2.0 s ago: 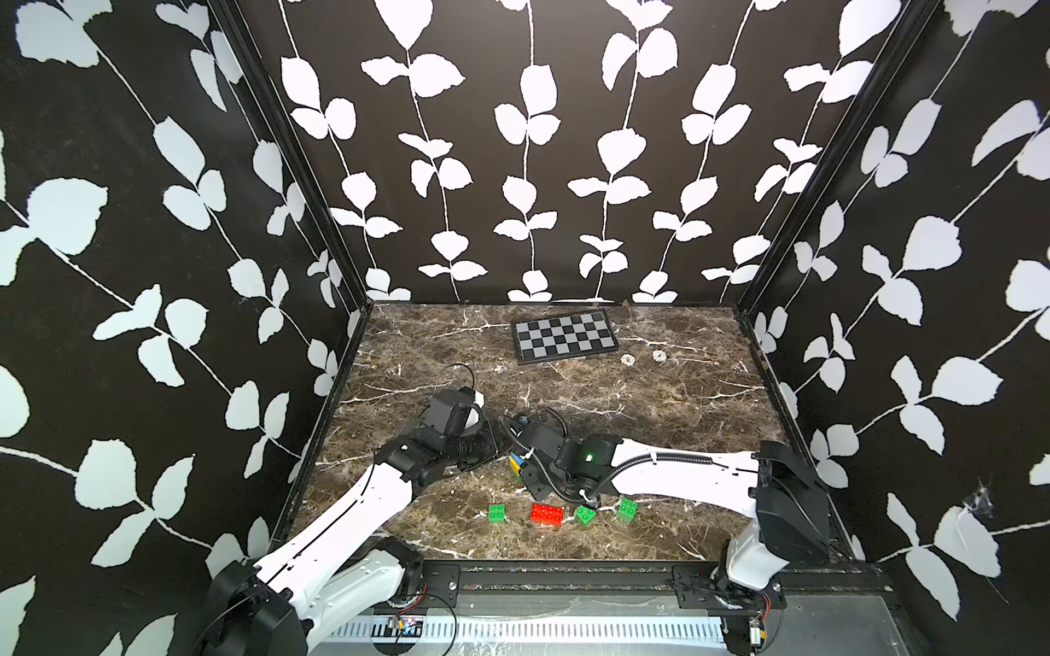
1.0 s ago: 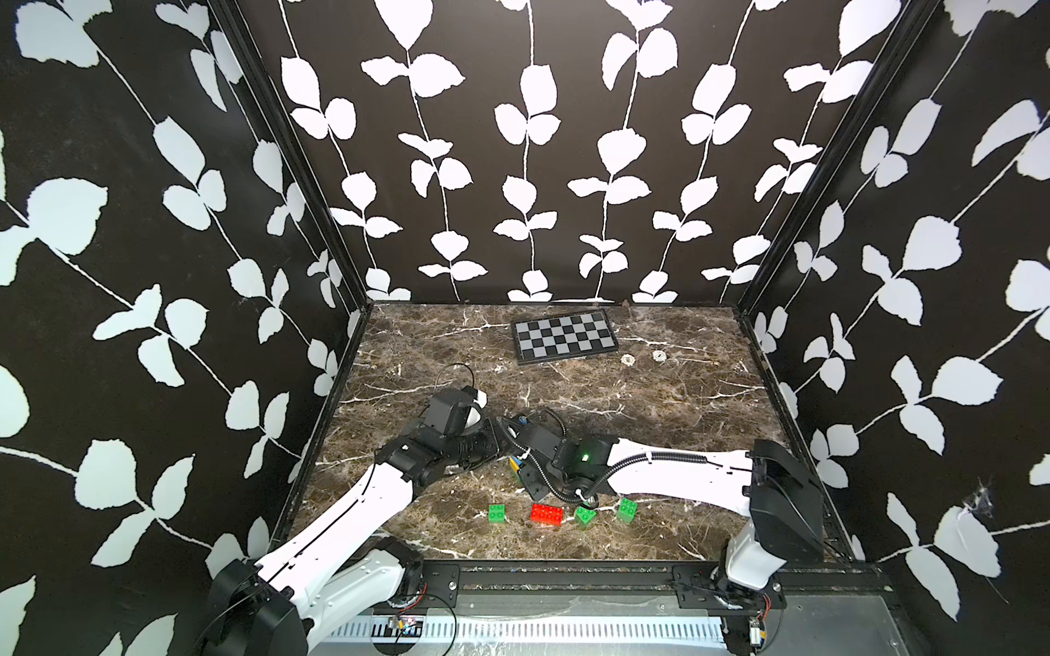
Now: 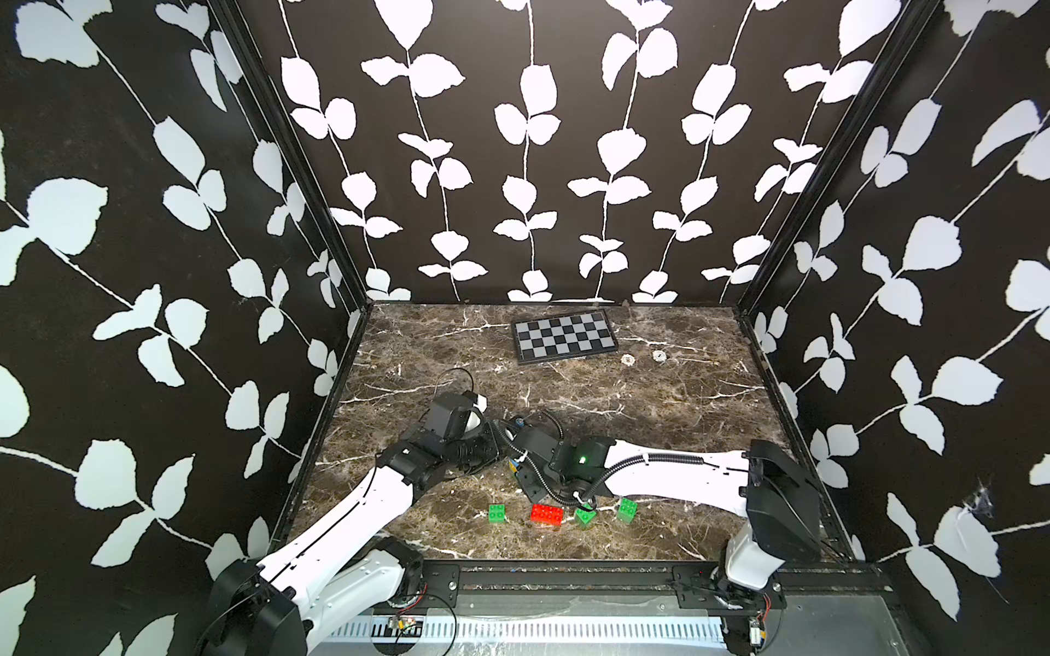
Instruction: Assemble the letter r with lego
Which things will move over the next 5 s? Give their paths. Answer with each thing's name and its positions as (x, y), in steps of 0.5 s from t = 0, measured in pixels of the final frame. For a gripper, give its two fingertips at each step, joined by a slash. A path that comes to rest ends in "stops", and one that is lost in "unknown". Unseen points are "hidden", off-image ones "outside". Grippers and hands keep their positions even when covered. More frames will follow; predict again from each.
robot's left gripper: (515, 445)/(515, 445) (516, 449)/(516, 449) (516, 450)/(516, 450) (516, 451)/(516, 451) (516, 451)/(516, 451) (515, 462)/(515, 462) (507, 464)/(507, 464) (516, 451)/(516, 451) stops

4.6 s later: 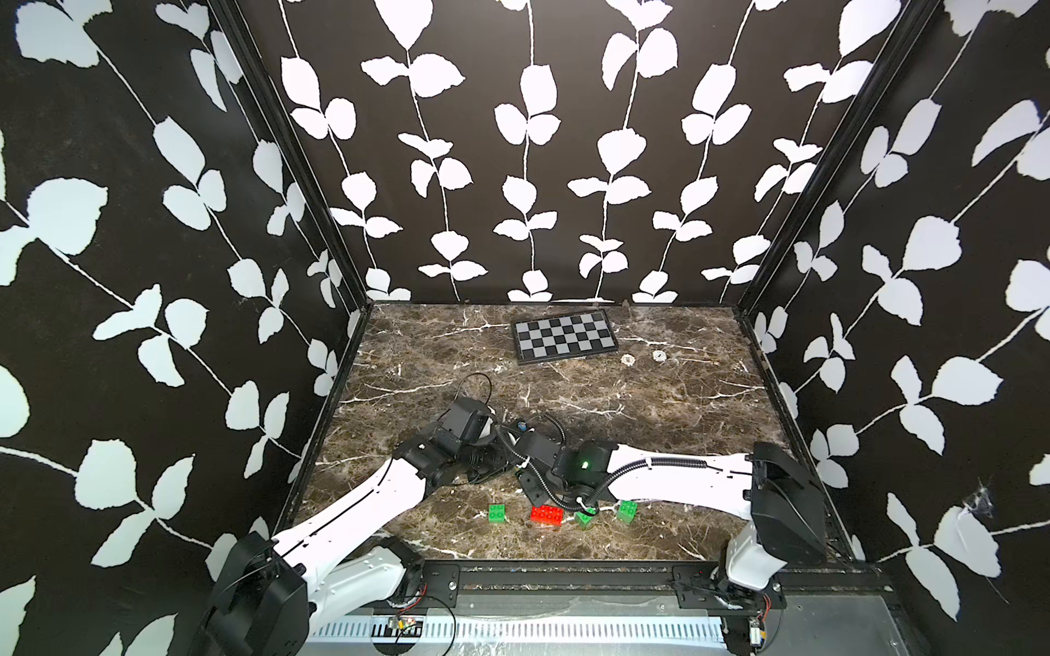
multicolored lego assembly: hidden hidden hidden (543, 491) (544, 492) (543, 492) (540, 492) (530, 467) (517, 454) stops
robot's left gripper: (519, 460)/(519, 460) (522, 455)/(522, 455) (525, 442)/(527, 440) (516, 436)/(519, 435) (510, 445)/(513, 444) (507, 448)/(510, 446) (499, 451)/(502, 450) (499, 452)/(501, 451) (491, 459)/(494, 458) (473, 469)/(479, 467) (460, 477)/(480, 474)
robot's right gripper: (520, 481)/(538, 469) (522, 466)/(540, 454) (526, 459)/(542, 449) (533, 476)/(554, 465) (523, 494)/(545, 481) (532, 490)/(548, 484) (532, 487)/(545, 483) (526, 465)/(538, 466) (521, 431)/(539, 434) (555, 464)/(574, 459) (533, 516)/(551, 491)

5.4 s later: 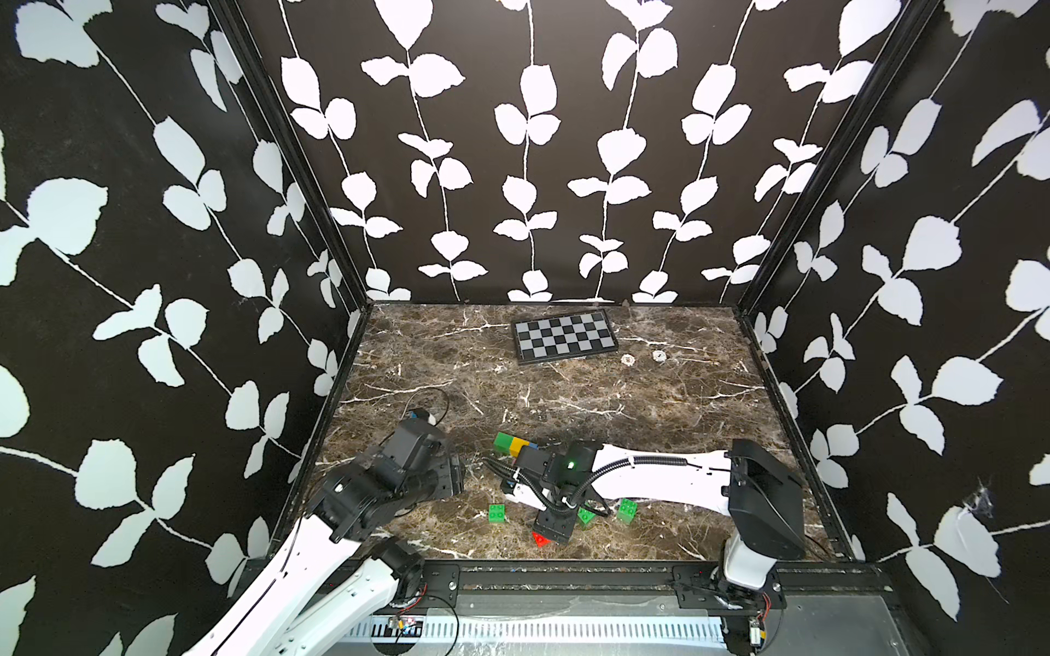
long red lego brick: (548, 531) (548, 531) (542, 528) (532, 515) stops
robot's left gripper: (432, 475)/(463, 469) (420, 483)/(453, 474) (419, 484)/(453, 475) (420, 485)/(453, 476) (434, 480)/(466, 473) (452, 476)/(484, 470) (452, 478)/(484, 474) (452, 479)/(485, 476) (453, 480)/(486, 476) (453, 479)/(486, 476) (463, 468)/(495, 470)
robot's right gripper: (546, 538)/(556, 509) (548, 544)/(556, 516) (553, 541)/(556, 525) (538, 519)/(546, 499) (546, 505)/(564, 483) (573, 515)/(594, 499) (572, 517)/(587, 507) (573, 517)/(587, 508) (574, 519)/(589, 509) (577, 518)/(588, 511) (594, 479)/(606, 477)

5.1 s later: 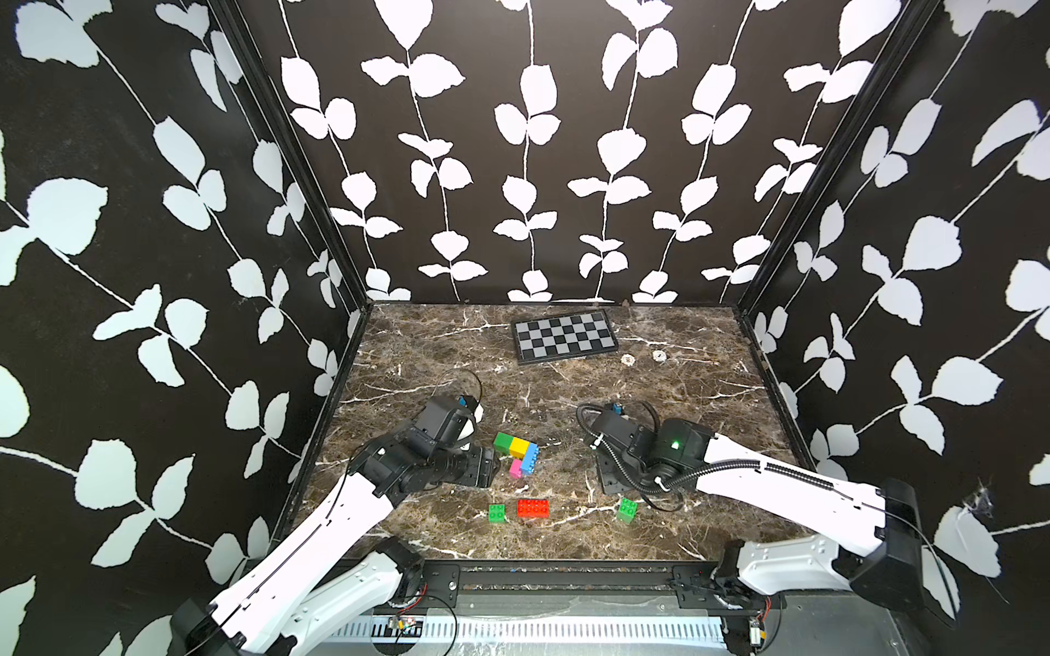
small green lego brick: hidden hidden (628, 503) (630, 507) (629, 507) (629, 507) (628, 508) (626, 508) (627, 506) (623, 492) (605, 473)
small green lego brick: (625, 510) (625, 510) (625, 510) (625, 512) (625, 512) (625, 513) (625, 513) (624, 513) (625, 511) (622, 497) (605, 478)
robot's right gripper: (603, 475)/(616, 473) (623, 494)/(637, 496) (620, 492)/(633, 495) (627, 497)/(639, 502) (622, 496)/(634, 502) (626, 496)/(639, 502) (624, 498)/(637, 504) (623, 498)/(635, 504) (623, 497)/(636, 501) (621, 486)/(634, 489) (598, 458)/(610, 458)

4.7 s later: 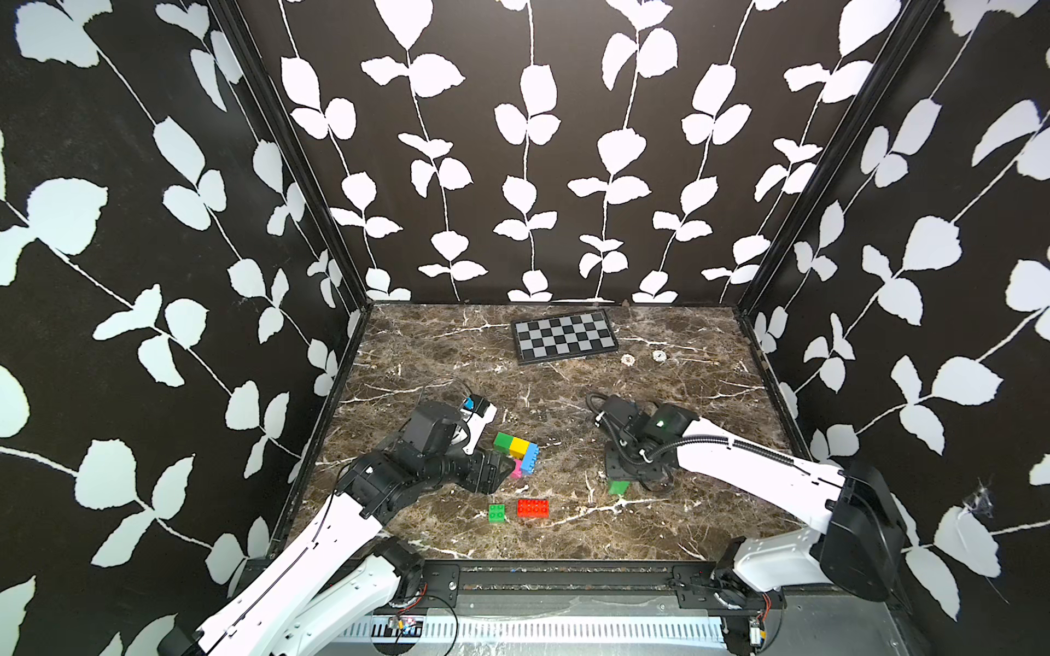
small green lego brick: (619, 482) (598, 470) (592, 473) (592, 475) (593, 476) (595, 472) (596, 471) hidden hidden hidden hidden
small green lego brick: (619, 487) (598, 475) (592, 478) (592, 479) (593, 479) (594, 478) (594, 477) hidden hidden hidden hidden
robot's left gripper: (486, 454)/(514, 465) (484, 452)/(512, 463) (483, 452)/(511, 463) (483, 451)/(511, 462) (483, 451)/(511, 462) (483, 451)/(511, 463) (463, 458)/(493, 466) (406, 494)/(440, 496) (410, 497)/(443, 499) stops
robot's right gripper: (614, 470)/(626, 472) (588, 456)/(600, 455) (581, 462)/(592, 459) (584, 465)/(595, 462) (584, 467)/(599, 463) (583, 463)/(610, 456) (559, 447)/(579, 431) (517, 499)/(527, 479) (524, 519)/(531, 495) (529, 520)/(534, 500) (533, 515)/(536, 505)

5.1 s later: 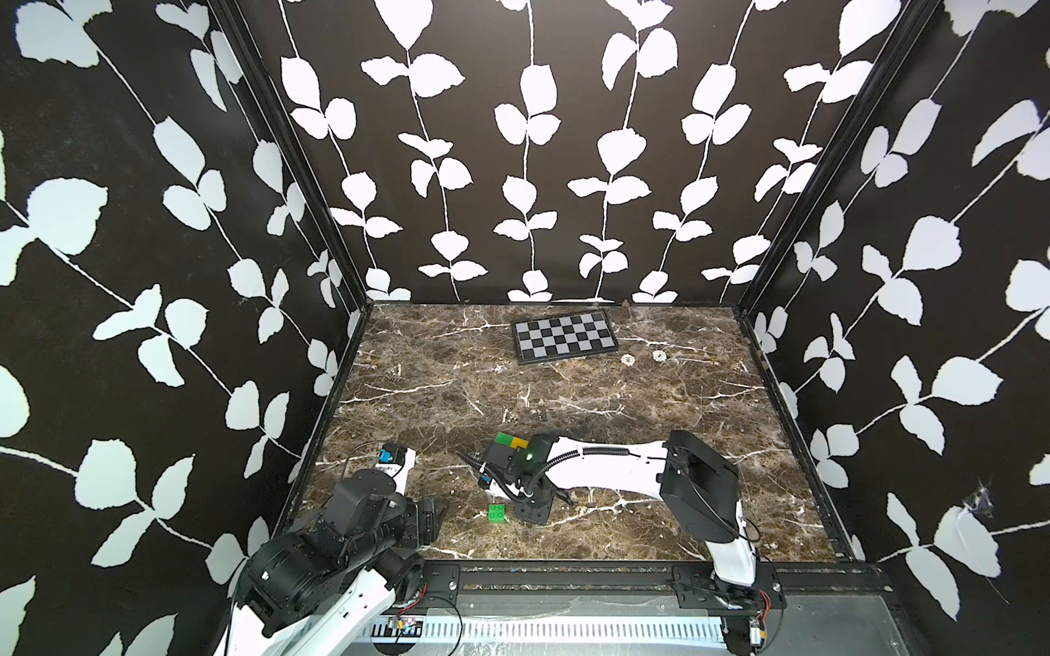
long red lego brick: (523, 508) hidden (502, 497) (499, 498) (497, 501) stops
robot's right gripper: (533, 514)/(536, 504) (505, 496)/(512, 487) (496, 490)/(507, 487) stops

